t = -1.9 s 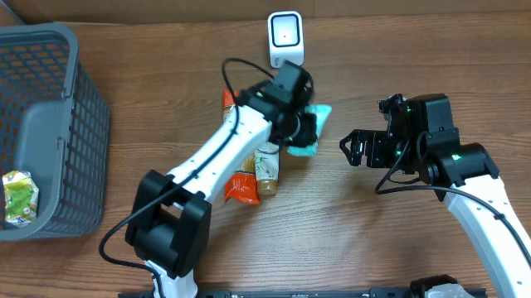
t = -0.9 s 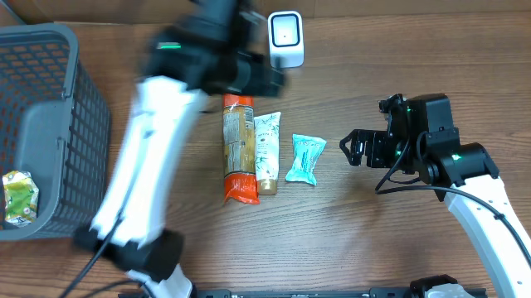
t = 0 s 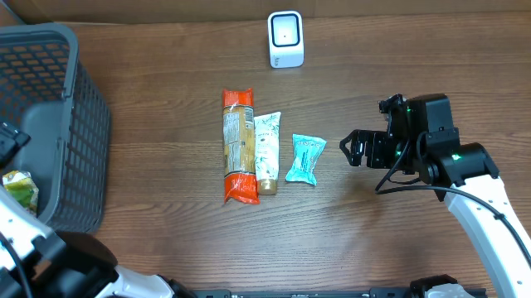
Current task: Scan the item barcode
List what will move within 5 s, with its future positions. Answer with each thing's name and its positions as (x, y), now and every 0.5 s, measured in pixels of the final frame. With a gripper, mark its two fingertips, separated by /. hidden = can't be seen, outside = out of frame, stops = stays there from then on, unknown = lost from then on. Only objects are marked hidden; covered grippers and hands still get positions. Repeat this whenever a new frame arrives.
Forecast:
green and yellow pouch: (20, 198) (20, 198) hidden hidden hidden hidden hidden (58, 172) (56, 170) (20, 126) (90, 77)
left gripper: (25, 137)/(7, 153) (41, 159)/(15, 172) (46, 173)/(17, 185) (47, 184)/(22, 195) (47, 184)/(22, 195) (51, 170)/(33, 180) (57, 161)/(40, 170) (60, 158)/(44, 167) (58, 155)/(45, 162) (22, 109)/(11, 118) (102, 67)/(93, 75)

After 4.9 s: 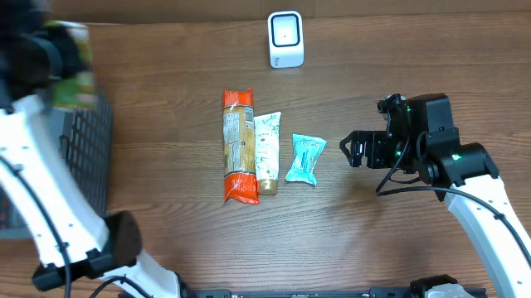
green and yellow pouch: (71, 66) (168, 121) (212, 148) stops
left gripper: (83, 56)/(75, 66) (179, 108)/(166, 112) (231, 130)/(197, 137) (236, 91)/(227, 105) (209, 101)/(208, 116) (149, 115)/(149, 127) (132, 118)/(131, 128) stops
right gripper: (341, 146)/(352, 162) (341, 146)/(352, 163) (342, 145)/(352, 162) (342, 145)/(353, 162) (342, 146)/(353, 163) (343, 146)/(353, 163) (338, 144)/(350, 160) (304, 151)/(313, 166) (287, 158)/(297, 178) (289, 164)/(298, 186) (298, 163)/(304, 185)

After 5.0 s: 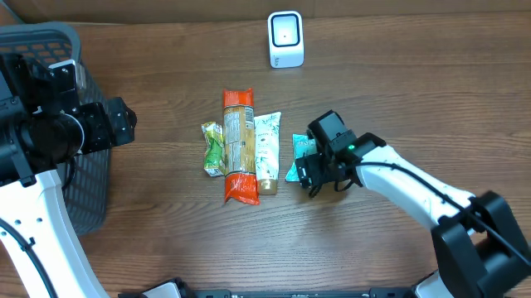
teal packet: (305, 160) (307, 159) (307, 159) (308, 158) (309, 158) (309, 158) (309, 158) (308, 157) (306, 155) (303, 151) (301, 148)
right gripper: (298, 163)/(304, 185) (316, 155)/(322, 170) (289, 159)/(296, 181) (289, 164)/(296, 186) (292, 165)/(299, 185) (292, 166)/(300, 186) (293, 167)/(300, 187) (296, 166)/(302, 185) (300, 163)/(305, 182) (306, 155)/(325, 172) (309, 145)/(340, 162)

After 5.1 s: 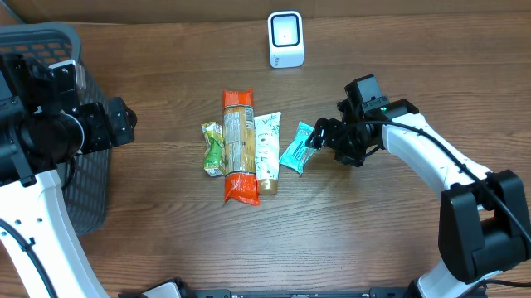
teal packet: (301, 148) (301, 148) (301, 148) (301, 148) (301, 148) (301, 148) (301, 148) (300, 147) (299, 145) (298, 143) (344, 157)
right gripper: (309, 143)/(340, 161) (306, 137)/(339, 156) (304, 127)/(334, 150) (308, 135)/(334, 160) (310, 138)/(335, 165) (310, 139)/(335, 167) (304, 140)/(330, 169) (299, 142)/(323, 169) (295, 144)/(314, 169) (293, 146)/(308, 168) (336, 157)/(343, 175)

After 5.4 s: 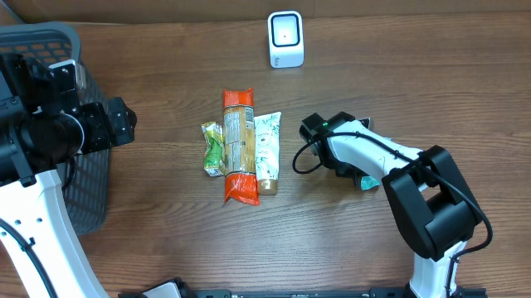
teal packet: (373, 163) (345, 168) (335, 171) (336, 172) (339, 172) (344, 170) (346, 170) (347, 173) stops
right gripper: (362, 163)/(359, 185) (331, 168)/(333, 191) (303, 160)/(312, 179) (291, 167)/(308, 175) (298, 179)/(316, 181) (307, 182)/(324, 183) (307, 182)/(324, 184) (302, 181)/(321, 183) (291, 166)/(305, 179) (289, 161)/(298, 183) (297, 165)/(305, 187)

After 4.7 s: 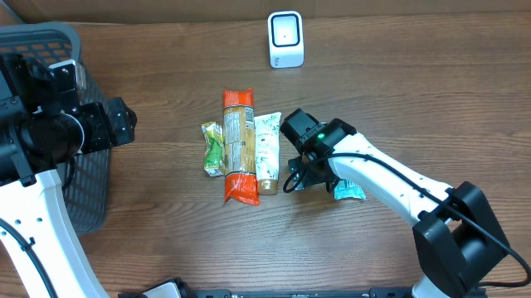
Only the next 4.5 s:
teal packet: (348, 175) (348, 175) (353, 177) (353, 178) (328, 181) (304, 163) (330, 164) (341, 157) (326, 149) (317, 160)
right gripper: (291, 164)/(300, 187) (300, 166)/(308, 186) (317, 189)/(340, 193) (325, 186)/(344, 194) (319, 177)/(330, 185) (300, 156)/(307, 161) (327, 157)/(335, 163) (338, 151)/(345, 157) (325, 144)/(331, 150) (313, 154)/(322, 160)

